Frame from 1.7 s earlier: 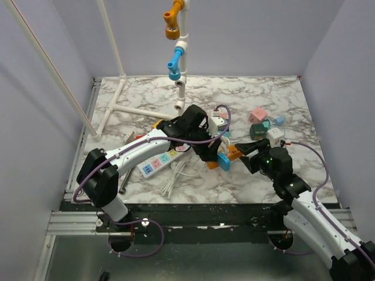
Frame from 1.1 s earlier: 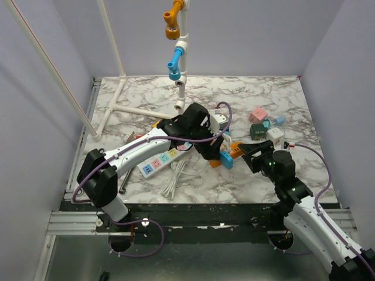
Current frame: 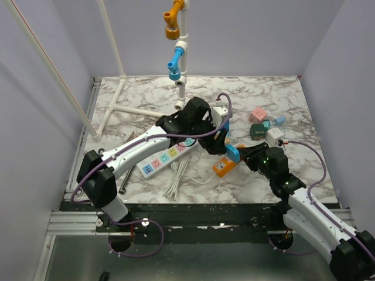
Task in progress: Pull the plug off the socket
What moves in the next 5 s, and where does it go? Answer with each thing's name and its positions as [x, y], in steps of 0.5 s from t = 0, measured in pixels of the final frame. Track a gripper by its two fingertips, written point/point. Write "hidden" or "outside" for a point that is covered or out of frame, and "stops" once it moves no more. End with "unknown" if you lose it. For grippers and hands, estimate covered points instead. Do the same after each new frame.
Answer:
orange power strip: [229, 162] [229, 168] [229, 174] stops
light blue flat plug: [233, 153] [225, 151] [217, 148] [207, 143] [195, 138] [189, 140] hidden [186, 140] hidden hidden hidden
tan cube socket: hidden hidden [205, 132] [197, 129] [184, 127] [177, 129] [177, 129] [173, 128] hidden hidden hidden
robot's left gripper: [218, 142]/[225, 151] [212, 138]/[219, 148] [206, 129]/[212, 140] [192, 127]/[199, 139] [178, 130]/[187, 137] [173, 136]/[182, 141] [172, 139]/[181, 143] [170, 137]/[179, 142] [155, 137]/[166, 142] [140, 135]/[151, 141] [135, 135]/[146, 140]
robot's right gripper: [239, 148]/[242, 153] [236, 154]/[247, 165] [229, 153]/[240, 161] [231, 132]/[247, 135] [217, 133]/[234, 128] [191, 143]/[206, 129] [180, 149]/[185, 142] [183, 144]/[186, 140] [202, 147]/[205, 144] [234, 133]/[238, 132] [244, 137]/[248, 137]

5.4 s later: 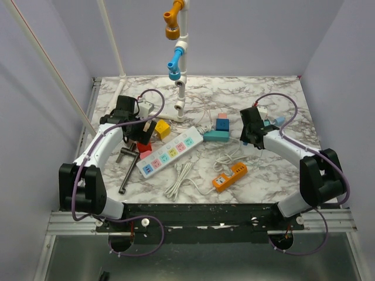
orange power strip: [230, 177] [230, 177] [230, 177] [229, 176] [227, 174] [226, 173] [226, 172] [226, 168] [227, 169] stops
tan cube socket: [146, 126] [140, 123] [134, 120] stops
robot's left gripper: [131, 133]/[149, 141] [133, 120]/[149, 137] [158, 138]/[163, 165] [173, 139]/[173, 166] [173, 138]/[173, 165] [176, 140]/[175, 166] [181, 141]/[180, 166] [202, 156]/[195, 179] [216, 149]/[213, 170] [223, 159]/[215, 181] [223, 162]/[216, 179]
robot's right gripper: [245, 137]/[249, 138] [244, 128]/[263, 134] [237, 142]/[257, 148] [234, 174]/[249, 181] [234, 171]/[245, 181] [233, 162]/[242, 172] [232, 163]/[238, 170] [233, 158]/[236, 162] [232, 161]/[236, 164] [233, 161]/[237, 163] [232, 159]/[237, 160]

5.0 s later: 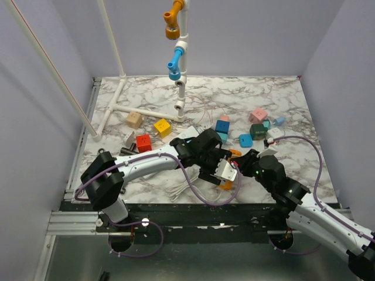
orange power strip: [230, 169] [229, 171] [228, 173] [231, 175] [234, 177] [238, 179] stops
white power strip: [168, 152] [168, 153] [168, 153] [167, 153] [167, 153] [166, 153] [166, 153] [166, 153] [168, 154] [174, 157] [178, 157]
teal power strip: [215, 136] [215, 136] [215, 136] [214, 137] [213, 139] [212, 140] [212, 140] [212, 140] [214, 140] [224, 145] [223, 143]
robot's left gripper: [224, 162]/[217, 179] [222, 166]/[220, 170] [219, 164]/[217, 168] [214, 160]/[213, 164] [207, 160]/[203, 179] [191, 129]/[195, 150] [171, 138]/[177, 158] [169, 136]/[176, 157] [169, 132]/[177, 154] [177, 126]/[184, 147] [197, 119]/[201, 140]
robot's right gripper: [232, 159]/[237, 160] [232, 161]/[237, 162] [232, 163]/[237, 165] [237, 165]/[242, 168] [243, 166]/[254, 175] [232, 138]/[247, 145] [219, 131]/[237, 136] [213, 130]/[229, 134] [214, 128]/[226, 131] [233, 132]/[235, 133] [227, 126]/[242, 130]

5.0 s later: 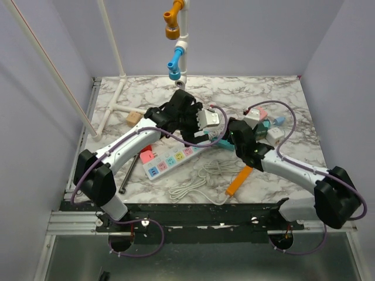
white power strip: [178, 157] [178, 157] [177, 156] [175, 156] [168, 166] [165, 171] [164, 173] stops
teal power strip: [223, 143] [224, 143] [224, 143] [220, 141] [214, 145] [210, 145] [209, 145] [211, 146] [212, 147] [211, 147] [208, 146]
dark blue cube socket: hidden [232, 135] [231, 133] hidden hidden hidden hidden [223, 145] [223, 146] [221, 146] hidden
robot's left gripper: [195, 121]/[199, 142] [198, 125]/[202, 145] [193, 125]/[198, 147] [192, 123]/[197, 146] [192, 125]/[197, 147] [197, 123]/[202, 144] [199, 133]/[203, 152] [199, 132]/[204, 151] [192, 129]/[198, 150] [187, 129]/[193, 150] [183, 132]/[190, 152]
robot's right gripper: [227, 128]/[241, 132] [224, 124]/[239, 129] [211, 125]/[223, 133] [214, 130]/[214, 130] [212, 140]/[213, 140] [209, 157]/[210, 157] [210, 158]/[221, 163] [221, 145]/[235, 151] [219, 144]/[238, 150] [214, 142]/[233, 147] [217, 142]/[230, 145]

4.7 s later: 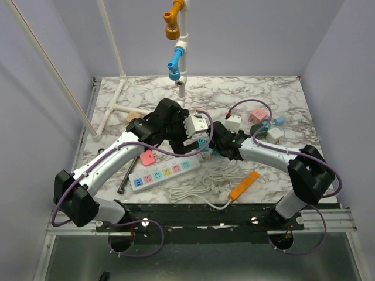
white power strip: [164, 173] [164, 174] [164, 172] [164, 172] [162, 173] [160, 174] [158, 175] [156, 176] [152, 177] [150, 181] [148, 183]
teal power strip: [209, 146] [207, 145] [203, 141] [201, 138] [199, 137] [197, 138] [195, 139] [194, 137] [191, 136] [190, 143] [189, 145]
dark blue cube socket: hidden hidden [219, 137] [219, 135] [217, 134] [214, 134] [214, 134] [219, 130] [226, 128] [234, 126] [236, 127]
robot's left gripper: [185, 130]/[191, 151] [184, 131]/[189, 152] [183, 128]/[188, 148] [188, 126]/[195, 140] [190, 138]/[198, 146] [193, 136]/[198, 139] [192, 137]/[195, 139] [191, 137]/[194, 138] [184, 135]/[188, 136] [182, 141]/[187, 143] [179, 137]/[192, 147]
robot's right gripper: [216, 142]/[232, 145] [217, 143]/[231, 144] [216, 136]/[230, 136] [217, 134]/[230, 134] [213, 131]/[227, 130] [209, 133]/[223, 131] [208, 134]/[221, 131] [211, 133]/[225, 130] [220, 126]/[233, 125] [231, 122]/[245, 125] [233, 125]/[247, 129]

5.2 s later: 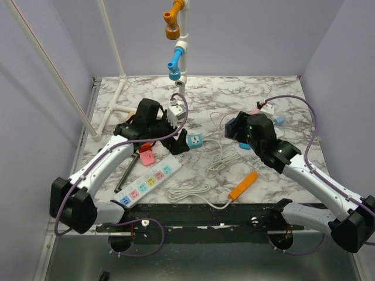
dark blue cube socket: [233, 129] [214, 131] [213, 135] [213, 140] [210, 143] [207, 143] [206, 144] [201, 146] [200, 153] stops
robot's left gripper: [179, 135]/[190, 149] [201, 156]/[201, 182] [208, 138]/[215, 162] [204, 134]/[214, 156] [206, 134]/[214, 157] [206, 138]/[211, 152] [206, 137]/[211, 152] [199, 141]/[204, 154] [201, 150]/[202, 162] stops
robot's right gripper: [228, 126]/[241, 130] [207, 128]/[217, 132] [207, 133]/[217, 136] [209, 138]/[218, 140] [206, 140]/[214, 141] [202, 142]/[208, 143] [205, 142]/[212, 143] [211, 145]/[221, 136] [212, 154]/[218, 137] [210, 150]/[212, 141] [209, 149]/[210, 142]

